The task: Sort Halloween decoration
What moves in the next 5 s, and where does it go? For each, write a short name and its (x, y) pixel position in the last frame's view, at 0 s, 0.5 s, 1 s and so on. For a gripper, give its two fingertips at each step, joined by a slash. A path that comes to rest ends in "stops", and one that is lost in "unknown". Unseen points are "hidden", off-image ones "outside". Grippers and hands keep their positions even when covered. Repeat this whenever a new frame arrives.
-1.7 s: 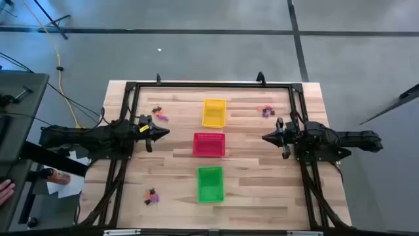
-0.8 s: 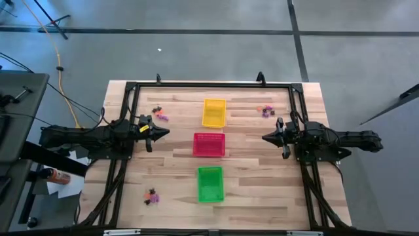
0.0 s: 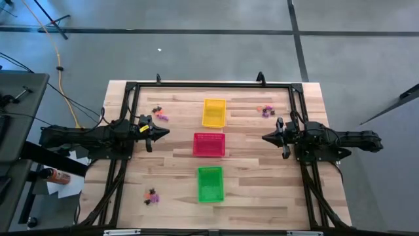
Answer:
robot's right gripper: (262, 138)/(262, 138) (262, 138)/(262, 138) (262, 138)/(262, 138) (262, 136)/(262, 136) (281, 110)/(281, 110) (269, 102)/(274, 100) (266, 115)/(272, 112) (262, 113)/(268, 109) (264, 118)/(270, 115) (266, 118)/(268, 117) (266, 114)/(266, 114)

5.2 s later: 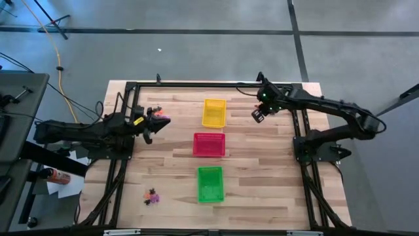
purple toy spider: (257, 107) (239, 102) (226, 101) (218, 104) (212, 105) (208, 105) (205, 112) (205, 117) hidden hidden (200, 149)
robot's left gripper: (171, 120)/(171, 120) (195, 103)/(196, 105) (213, 97)/(216, 107) (216, 99)/(218, 109) (217, 104)/(218, 107) (211, 101)/(211, 101) (205, 115)/(205, 115) (205, 118)/(205, 118) (211, 131)/(211, 132) (210, 142)/(210, 144) (211, 135)/(209, 143)
robot's right gripper: (259, 109)/(259, 109) (241, 105)/(241, 105) (227, 103)/(227, 103) (217, 107)/(217, 107) (217, 107)/(217, 107) (225, 103)/(227, 98) (233, 106)/(236, 98) (227, 112)/(227, 103) (227, 105)/(229, 96) stops

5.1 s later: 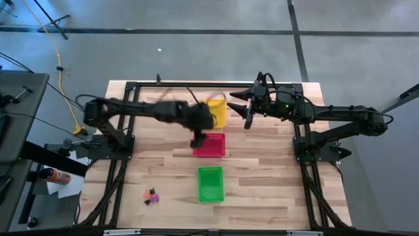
purple toy spider: hidden hidden hidden (165, 119) (165, 119) hidden hidden hidden hidden hidden (201, 105)
robot's left gripper: (210, 128)/(209, 136) (192, 100)/(192, 109) (191, 103)/(192, 111) (175, 86)/(180, 92) (164, 111)/(167, 116) (166, 113)/(166, 119) (164, 115)/(164, 121) (164, 116)/(164, 121) (168, 118)/(168, 118) (186, 104)/(186, 104) (203, 109)/(203, 109)
robot's right gripper: (228, 103)/(230, 94) (227, 107)/(229, 98) (227, 108)/(228, 98) (227, 108)/(228, 99) (227, 111)/(229, 102) stops

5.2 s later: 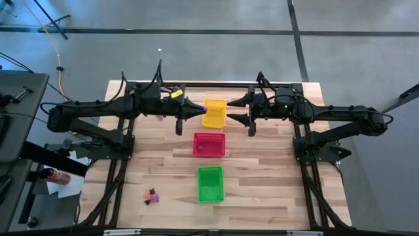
purple toy spider: (206, 108) (209, 121) hidden hidden (208, 153) stops
robot's left gripper: (206, 110)/(206, 110) (209, 117)/(209, 117) (210, 142)/(210, 142) (208, 146)/(208, 146) (207, 133)/(207, 140) (201, 94)/(202, 103) (198, 98)/(199, 107) stops
robot's right gripper: (227, 114)/(227, 105) (228, 113)/(229, 102) (231, 107)/(233, 97) (231, 108)/(233, 98) (231, 108)/(233, 98) (231, 108)/(232, 99) (229, 109)/(230, 100) (253, 83)/(261, 80) (267, 102)/(274, 104) (267, 105)/(273, 110) (269, 105)/(272, 108)

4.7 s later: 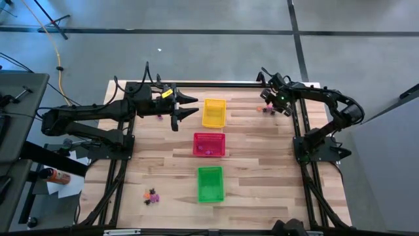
purple toy spider: (269, 108) (268, 108) (267, 108) (268, 105) (268, 100) (251, 94) (243, 106) (234, 115) hidden (213, 151) (213, 151)
robot's left gripper: (198, 100)/(199, 109) (198, 100)/(199, 109) (198, 100)/(199, 109) (198, 101)/(199, 109) (186, 89)/(188, 98) (190, 92)/(191, 100) (196, 102)/(196, 110) (188, 96)/(188, 104) (184, 93)/(183, 101) stops
robot's right gripper: (268, 105)/(273, 109) (267, 104)/(270, 106) (268, 105)/(271, 107) (268, 106)/(270, 108) (272, 94)/(272, 95) (250, 86)/(250, 85) (243, 108)/(243, 108) (227, 117)/(227, 116) (208, 136)/(208, 136) (212, 143)/(212, 142) (216, 125)/(216, 124)

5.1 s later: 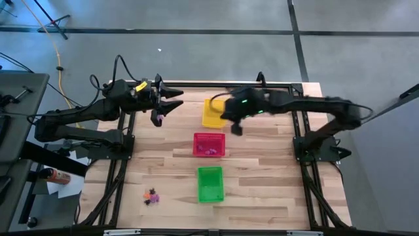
robot's left gripper: (184, 92)/(184, 101) (184, 92)/(185, 100) (185, 94)/(186, 102) (185, 97)/(186, 105) (164, 152)/(164, 158) (150, 196)/(157, 200) (154, 199)/(161, 201) (156, 200)/(163, 202) (151, 195)/(159, 196) (152, 195)/(159, 196) (155, 197)/(159, 198)
robot's right gripper: (222, 118)/(222, 118) (240, 107)/(240, 107) (239, 106)/(239, 106) (239, 107)/(239, 106) (238, 109)/(238, 108) (238, 113)/(238, 112) stops

